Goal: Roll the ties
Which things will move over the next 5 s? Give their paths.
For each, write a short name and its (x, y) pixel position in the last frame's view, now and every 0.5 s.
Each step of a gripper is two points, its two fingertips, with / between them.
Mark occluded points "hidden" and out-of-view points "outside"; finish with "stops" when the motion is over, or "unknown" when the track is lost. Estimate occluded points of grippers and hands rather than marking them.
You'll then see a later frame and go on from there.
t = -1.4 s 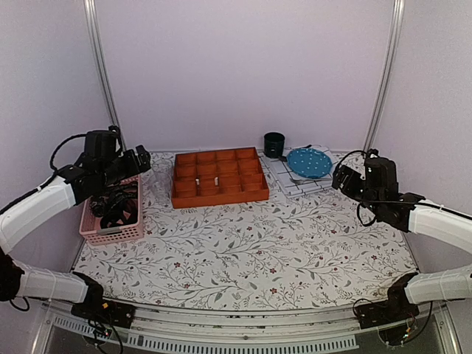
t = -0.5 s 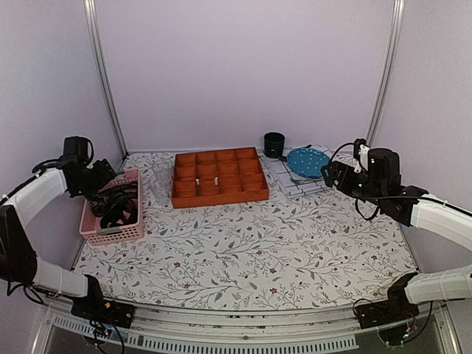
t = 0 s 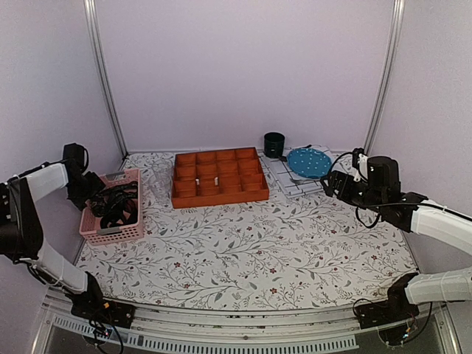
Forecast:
dark floral tie: (112, 198) (113, 194) (115, 191) (116, 161) (165, 143) (209, 181) (253, 219) (271, 227) (278, 223) (256, 212) (243, 217)
robot's left gripper: (86, 204)/(100, 189) (92, 206)/(104, 193) (98, 202)/(99, 201) (108, 81)/(109, 80) (234, 102)/(235, 102) (201, 186)/(225, 188) (213, 215)/(238, 219) (270, 235)/(293, 255) (275, 242)/(277, 244) (236, 199)/(236, 199) (202, 191)/(202, 191)
robot's right gripper: (322, 178)/(344, 186) (325, 173)/(346, 181) (328, 172)/(349, 180) (331, 159)/(353, 168) (338, 150)/(360, 160) (318, 179)/(339, 185) (312, 211)/(333, 221) (324, 206)/(345, 218) (329, 202)/(349, 215) (323, 203)/(341, 217) (326, 211)/(333, 219)

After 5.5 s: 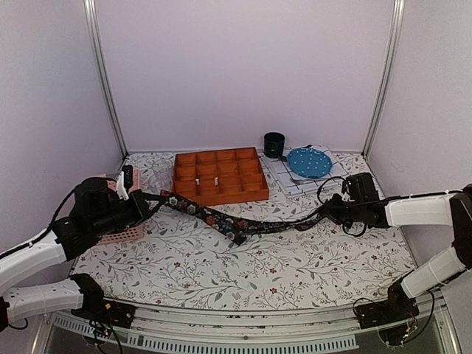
dark floral tie: (230, 223) (246, 237) (257, 245) (258, 245) (259, 247) (260, 247) (261, 247) (249, 241) (241, 237) (243, 238) (261, 228)
robot's left gripper: (164, 200)/(165, 199) (159, 230)/(166, 221) (185, 226)/(209, 222) (197, 234)/(222, 237) (208, 239)/(231, 244) (247, 254)/(265, 266) (258, 269)/(259, 270) (199, 207)/(199, 207) (191, 221)/(191, 221) (199, 226)/(200, 226) (194, 225)/(207, 227)
robot's right gripper: (323, 211)/(324, 211) (334, 207)/(334, 207) (333, 218)/(347, 229) (348, 193)/(361, 205) (320, 236)/(329, 243) (330, 245)/(336, 251) (334, 245)/(340, 251) (340, 239)/(346, 245) (335, 213)/(345, 223) (318, 229)/(333, 240) (330, 221)/(331, 221)

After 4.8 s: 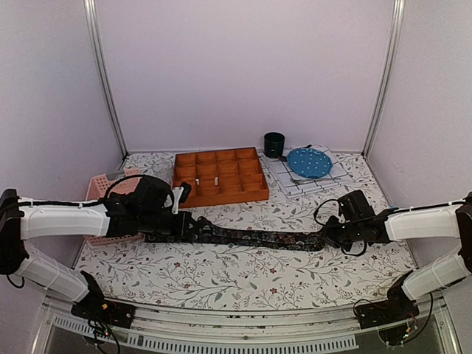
dark floral tie: (243, 238) (303, 206) (307, 219) (308, 220) (308, 220) (308, 220) (298, 219) (282, 221) (281, 220) (279, 227) (278, 230)
robot's left gripper: (199, 228)/(200, 228) (195, 211)/(216, 213) (241, 238)/(258, 249) (259, 234)/(268, 240) (263, 233)/(274, 240) (267, 234)/(270, 236) (225, 212)/(225, 213) (199, 225)/(200, 225) (186, 226)/(186, 226) (181, 233)/(182, 233) (182, 236)/(183, 235)
robot's right gripper: (322, 236)/(322, 237) (353, 162)/(353, 162) (355, 185)/(355, 185) (350, 184)/(351, 185) (348, 187)/(349, 187) (347, 188)/(348, 189) (347, 194)/(347, 195) (346, 215)/(347, 215) (356, 211)/(356, 211) (366, 202)/(367, 203) (359, 201)/(374, 216)

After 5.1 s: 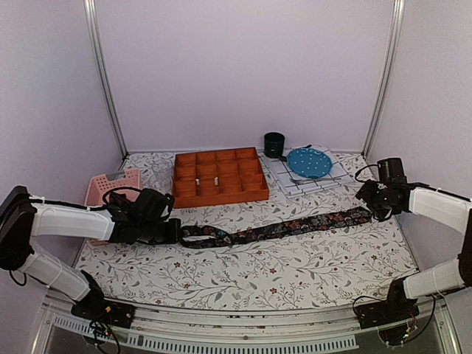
dark floral tie: (278, 230) (278, 232) (278, 233) (278, 234) (278, 234) (278, 234) (277, 235) (274, 235) (273, 235) stops
robot's left gripper: (182, 234)/(182, 234) (185, 237)/(185, 237) (172, 247)/(187, 246) (174, 247)/(192, 247) (179, 252)/(183, 252) (180, 253)/(180, 253) (177, 252)/(178, 252) (172, 252)/(179, 251) (166, 253)/(184, 252) (168, 260)/(187, 258) (162, 259)/(181, 255)
robot's right gripper: (357, 194)/(371, 207) (279, 206)/(292, 212) (245, 215)/(258, 216) (216, 219)/(230, 215) (208, 233)/(222, 226) (204, 243)/(216, 235) (206, 243)/(208, 241) (205, 248)/(205, 248) (203, 249)/(203, 248) (196, 245)/(196, 245) (189, 251)/(196, 247)

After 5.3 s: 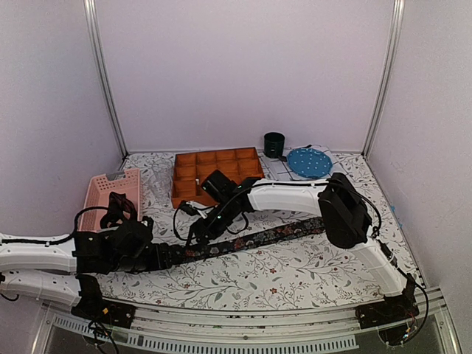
robot's left gripper: (157, 260)/(177, 257) (181, 241)/(184, 241) (200, 249)/(201, 249) (181, 257)/(181, 257) (185, 249)/(185, 249) (181, 241)/(182, 241) (180, 240)/(180, 240) (177, 239)/(177, 239) (178, 238)/(178, 238) (178, 238)/(179, 238) (176, 233)/(182, 232)
robot's right gripper: (188, 247)/(198, 242) (219, 234)/(232, 230) (235, 206)/(248, 205) (254, 217)/(267, 217) (263, 210)/(276, 210) (282, 212)/(296, 214) (325, 205)/(335, 212) (335, 212)/(342, 219) (346, 217)/(346, 217) (355, 218)/(357, 220) (347, 189)/(356, 198)

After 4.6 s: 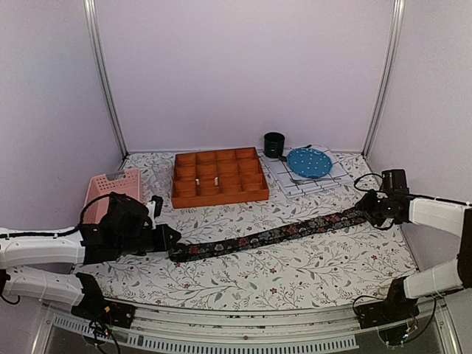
robot's left gripper: (177, 236)/(180, 236) (174, 229)/(186, 227) (170, 221)/(186, 218) (167, 216)/(185, 211) (164, 225)/(182, 219) (165, 234)/(183, 228) (167, 247)/(183, 242) (175, 252)/(179, 251) (178, 253)/(179, 253) (176, 264)/(183, 264) (165, 270)/(183, 269)
robot's right gripper: (357, 204)/(363, 212) (339, 200)/(349, 208) (337, 207)/(348, 216) (336, 197)/(348, 207) (318, 199)/(331, 205) (302, 216)/(315, 220) (296, 217)/(310, 221) (264, 224)/(279, 226) (224, 231)/(240, 229) (232, 243)/(247, 241) (234, 247)/(251, 244)

